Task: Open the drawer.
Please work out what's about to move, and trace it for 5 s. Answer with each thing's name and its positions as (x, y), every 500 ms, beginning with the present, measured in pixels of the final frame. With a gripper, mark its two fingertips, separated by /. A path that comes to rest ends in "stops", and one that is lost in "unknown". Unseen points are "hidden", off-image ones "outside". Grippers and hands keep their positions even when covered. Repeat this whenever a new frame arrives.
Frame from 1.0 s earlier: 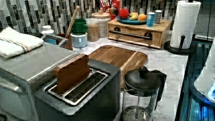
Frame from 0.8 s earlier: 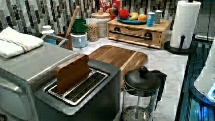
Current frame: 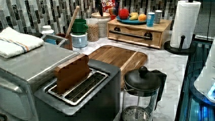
wooden drawer with black handle: (138, 31) (138, 31) (138, 31) (138, 31) (138, 31) (138, 31) (138, 31) (138, 31) (137, 32) (132, 36) (128, 40)
black robot gripper: (101, 16)/(113, 10) (112, 24)/(122, 17) (125, 28)/(133, 22) (121, 24)/(130, 18) (119, 28)/(127, 22) (120, 37)/(128, 31) (123, 43)/(131, 36) (122, 43)/(130, 36) (121, 44)/(129, 37) (114, 50)/(122, 43) (107, 55)/(115, 48)

